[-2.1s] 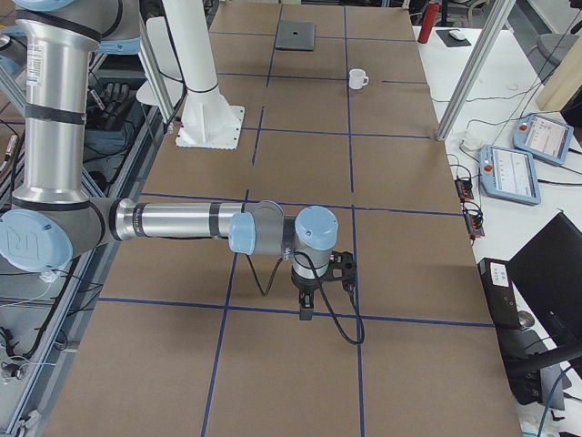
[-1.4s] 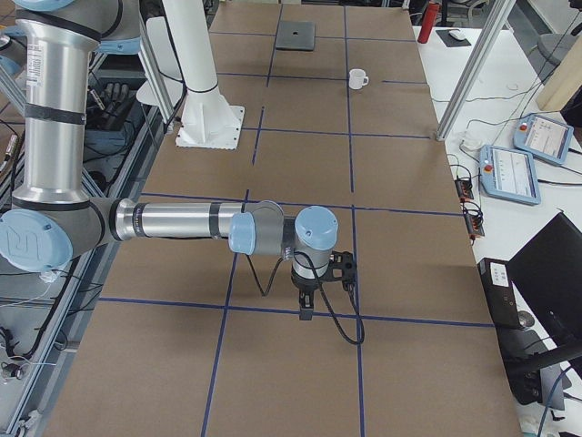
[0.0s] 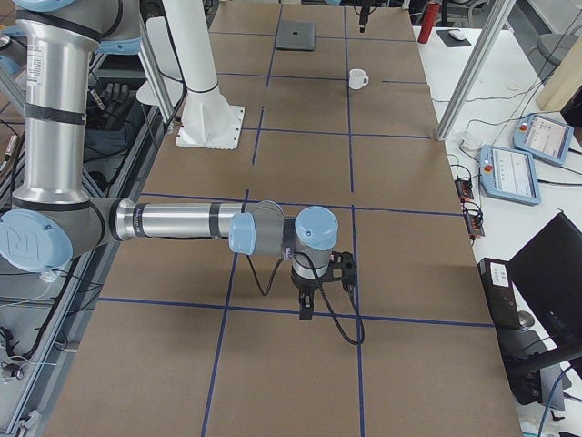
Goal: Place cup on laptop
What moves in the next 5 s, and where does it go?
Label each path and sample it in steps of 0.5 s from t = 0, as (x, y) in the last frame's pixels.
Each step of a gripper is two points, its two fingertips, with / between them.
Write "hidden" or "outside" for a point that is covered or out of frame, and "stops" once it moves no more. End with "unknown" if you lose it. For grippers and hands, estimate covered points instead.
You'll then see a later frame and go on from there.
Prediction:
white cup: (357, 79) (357, 79) (357, 79) (356, 79) (354, 78) (353, 75) (352, 70) (361, 51) (360, 20) (343, 11) (325, 6)
right gripper: (362, 33)/(362, 29) (369, 58)/(369, 54) (368, 69)/(368, 65) (365, 78)/(365, 75) (362, 86)/(362, 83) (361, 84)/(361, 81) (362, 79)/(362, 76) (371, 59)/(371, 56) (371, 29)/(371, 26) (354, 19)/(354, 17) (336, 14)/(336, 11)

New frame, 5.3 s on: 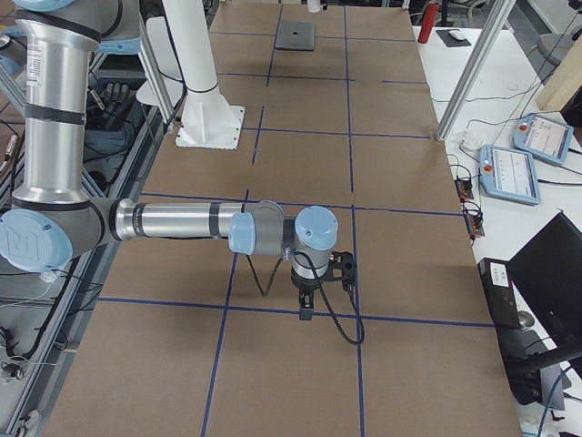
white cup: (315, 3) (310, 10) (306, 17) (301, 25) stops
right gripper: (325, 10)/(325, 7) (320, 17)/(320, 14) (315, 24)/(315, 22) (309, 32)/(309, 29) (308, 33)/(308, 31) (308, 32)/(308, 29) (312, 23)/(312, 20) outside outside outside outside

